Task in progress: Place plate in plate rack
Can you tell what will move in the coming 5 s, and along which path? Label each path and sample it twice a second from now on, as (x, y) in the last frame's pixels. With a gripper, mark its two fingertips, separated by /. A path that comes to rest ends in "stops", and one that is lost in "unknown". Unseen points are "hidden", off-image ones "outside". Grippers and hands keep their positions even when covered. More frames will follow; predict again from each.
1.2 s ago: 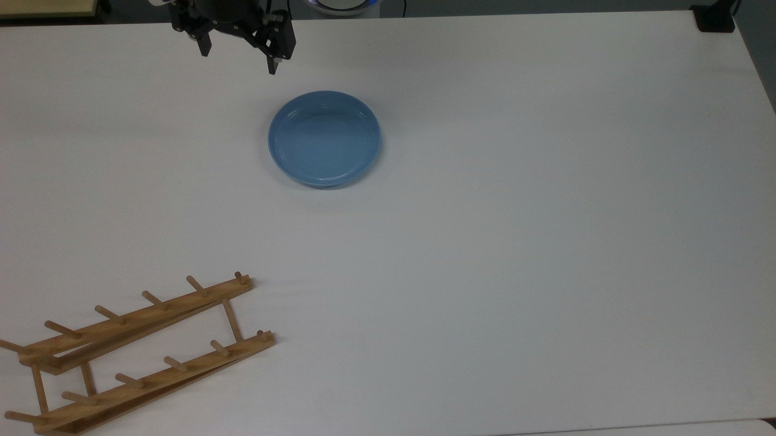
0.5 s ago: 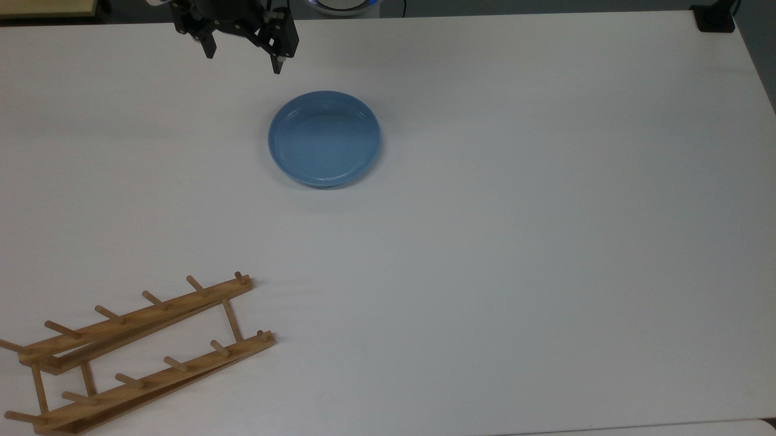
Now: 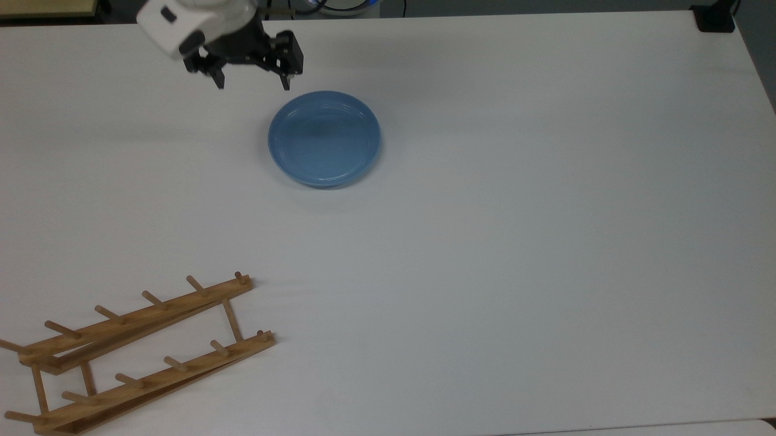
blue plate: (324, 139) (324, 139) (324, 139) (324, 139) (329, 143) (329, 158) (288, 196) (198, 251) (180, 278) (194, 288) (208, 294)
gripper: (226, 84)/(285, 85) (236, 120)/(288, 111) (246, 151)/(294, 144) (260, 160)/(295, 152) (276, 162)/(291, 158) (280, 164)/(285, 162) (236, 181)/(240, 180) (129, 208)/(134, 210) (124, 222)/(129, 224) (146, 240)/(150, 241) (162, 248)/(166, 250)

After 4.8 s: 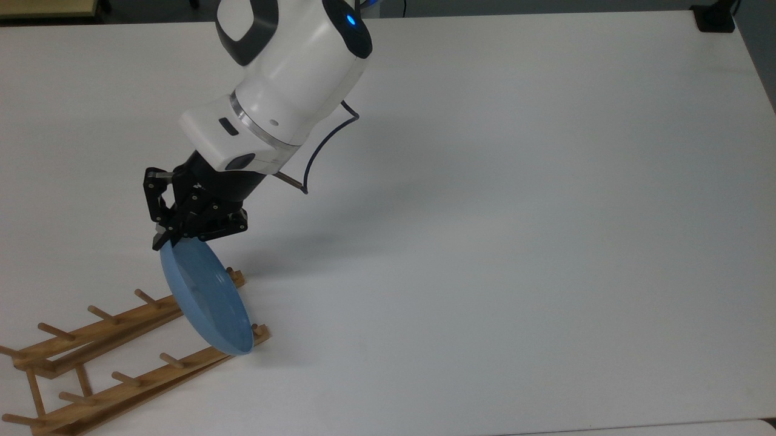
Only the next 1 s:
gripper: (157, 245)/(161, 247) (160, 251)/(178, 258) (137, 233)/(202, 261)

